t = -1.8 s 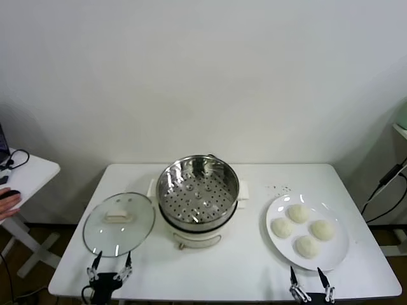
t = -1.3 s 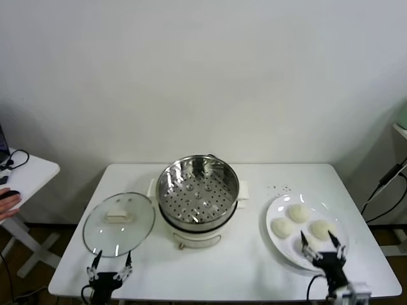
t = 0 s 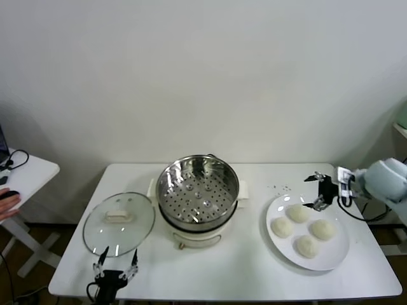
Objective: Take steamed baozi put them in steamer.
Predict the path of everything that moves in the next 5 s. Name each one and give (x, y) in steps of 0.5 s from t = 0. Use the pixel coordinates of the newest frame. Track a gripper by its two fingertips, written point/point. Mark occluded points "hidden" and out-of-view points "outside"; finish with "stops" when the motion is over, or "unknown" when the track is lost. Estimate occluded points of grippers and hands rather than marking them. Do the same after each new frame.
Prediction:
white steamed bun: (298, 213) (298, 213) (298, 213) (298, 213) (297, 213) (295, 212) (298, 205) (268, 171) (235, 154) (209, 163) (201, 175)
robot's right gripper: (302, 180)/(302, 204) (306, 190)/(312, 213) (306, 197)/(313, 219) (299, 202)/(304, 224) (298, 205)/(303, 226) (297, 206)/(301, 222) (294, 191)/(299, 206) (263, 149)/(273, 164) (215, 150)/(231, 160) (195, 166)/(211, 170) (191, 176)/(206, 179)

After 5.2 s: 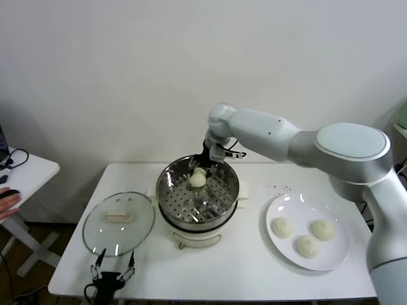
white steamed bun: (282, 227) (282, 227) (282, 227) (282, 227) (282, 227) (282, 227) (281, 227) (281, 227) (280, 222) (274, 197) (268, 172)
robot's right gripper: (187, 174)/(205, 178) (188, 168)/(210, 174) (226, 161)/(250, 173) (272, 166)/(288, 187) (289, 195)/(300, 218) (287, 212)/(295, 235) (281, 214)/(286, 237) (280, 217)/(285, 239) (282, 219)/(286, 235) (283, 199)/(289, 216) (265, 160)/(270, 177)

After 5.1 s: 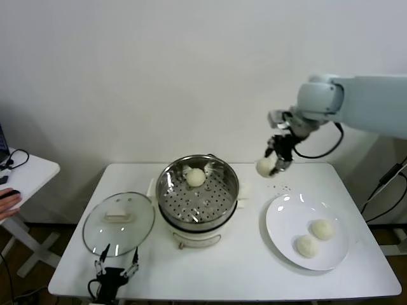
white steamed bun: (267, 167) (219, 165) (191, 179) (182, 188) (180, 192) stops
robot's right gripper: (256, 156)/(262, 173) (209, 160)/(214, 177) (185, 174)/(189, 190) (179, 181)/(184, 196) (176, 181)/(182, 200) (193, 167)/(201, 190) (275, 176)/(287, 200) (309, 217)/(320, 242) (309, 233)/(319, 258) (305, 234)/(314, 259) (305, 238)/(311, 256)

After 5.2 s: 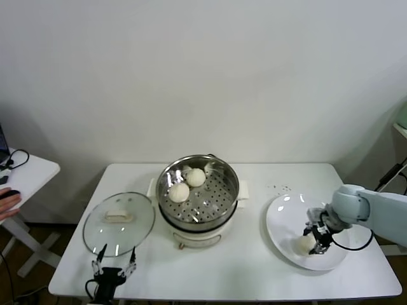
white steamed bun: (307, 245) (300, 207) (263, 172) (223, 185) (203, 203) (198, 211) stops
robot's right gripper: (303, 237)/(309, 255) (293, 195)/(303, 212) (248, 158)/(265, 172) (202, 185)/(222, 191) (190, 205)/(210, 208) (187, 210)/(206, 212) (191, 199)/(217, 204) (261, 166)/(281, 186) (312, 190)/(324, 213) (317, 210)/(327, 232) (319, 217)/(329, 240)

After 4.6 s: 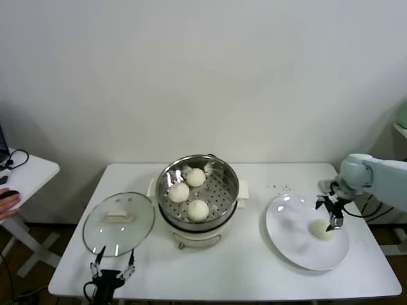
white steamed bun: (322, 229) (322, 229) (322, 229) (321, 225) (295, 211) (263, 194) (230, 177) (221, 180) (218, 187) stops
robot's right gripper: (318, 212)/(328, 235) (320, 218)/(329, 240) (321, 220)/(330, 241) (320, 219)/(327, 236) (302, 183)/(309, 201) (258, 157)/(264, 174) (224, 166)/(230, 183) (215, 178)/(222, 195) (217, 181)/(223, 198) (220, 170)/(227, 192) (228, 136)/(226, 160)

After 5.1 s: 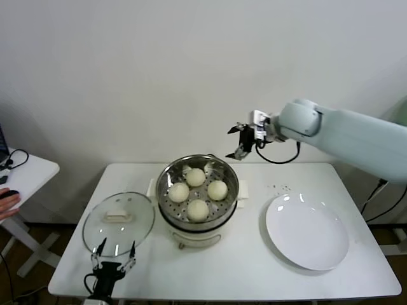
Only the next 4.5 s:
robot's left gripper: (106, 238)/(134, 241) (109, 236)/(137, 239) (109, 234)/(137, 237) (103, 232)/(131, 233) (94, 222)/(121, 229) (96, 214)/(113, 225) (104, 208)/(115, 221) (108, 203)/(115, 216) (111, 200)/(117, 213) (112, 200)/(116, 211)
robot's right gripper: (231, 132)/(226, 156) (249, 127)/(232, 147) (278, 173)/(255, 185) (298, 218)/(274, 223) (302, 230)/(277, 232) (300, 237)/(275, 237) (302, 237)/(277, 237) (306, 238)/(281, 237) (307, 240)/(283, 238) (309, 241)/(284, 239)

